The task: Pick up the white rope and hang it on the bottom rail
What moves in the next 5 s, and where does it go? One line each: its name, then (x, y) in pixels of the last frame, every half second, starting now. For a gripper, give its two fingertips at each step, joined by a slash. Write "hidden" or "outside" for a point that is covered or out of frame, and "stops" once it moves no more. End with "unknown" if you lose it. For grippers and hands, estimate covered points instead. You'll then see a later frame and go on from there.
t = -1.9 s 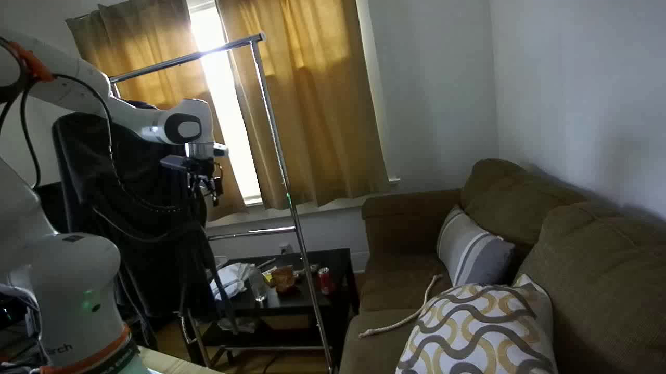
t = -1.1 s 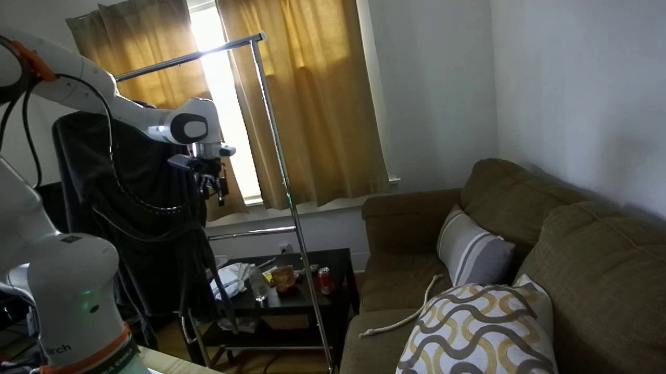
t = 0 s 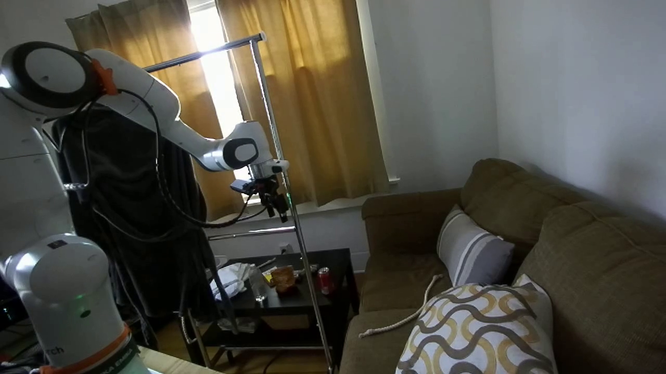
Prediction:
gripper: (285, 221)/(273, 217) (319, 240)/(311, 235) (345, 276)/(339, 270) (354, 290)/(347, 283) (356, 293)/(349, 285) (358, 315)/(351, 304) (369, 323)/(360, 312) (375, 330)/(363, 320) (377, 328)/(370, 321) (377, 332)/(369, 325) (372, 336)/(364, 328)

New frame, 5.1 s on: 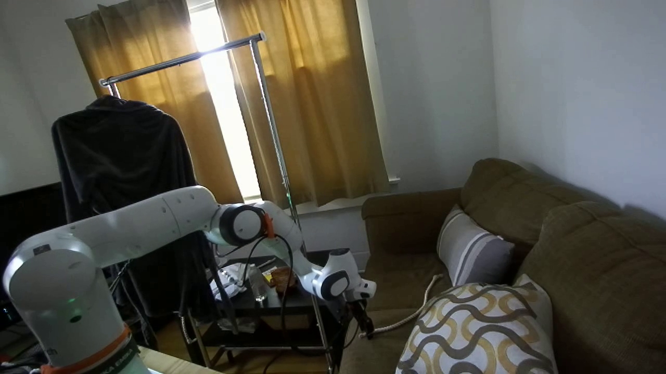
white rope: (410, 317) (410, 317) (411, 313) (394, 304) (373, 299) (347, 302) (322, 295) (297, 288) (295, 285) (292, 259) (271, 246)
gripper: (372, 337)/(364, 328) (369, 337)/(367, 335) (372, 325)/(370, 324) (355, 301)/(353, 300) (330, 282)/(328, 282) (306, 272)/(304, 272) (294, 255)/(292, 255) (281, 247)/(279, 247) (281, 246)/(278, 246) (264, 220)/(261, 221) (258, 200)/(255, 201)

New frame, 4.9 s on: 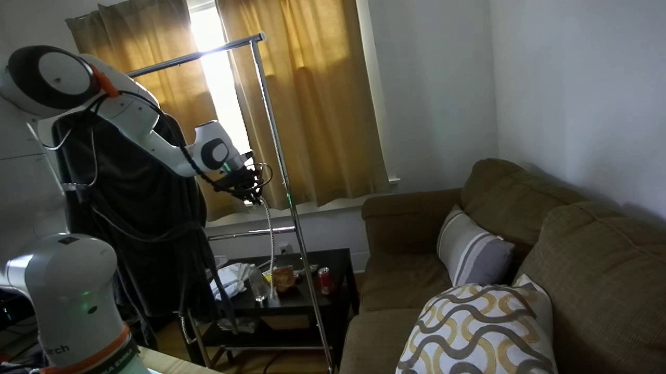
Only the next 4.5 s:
gripper: (260, 204)/(257, 205) (258, 195)/(255, 196) (264, 201)/(261, 202) (263, 205)/(261, 206) (266, 211)/(264, 212) (271, 212)/(263, 215) (274, 207)/(258, 213) (268, 202)/(251, 206) (260, 193)/(243, 197) (255, 198)/(238, 201)

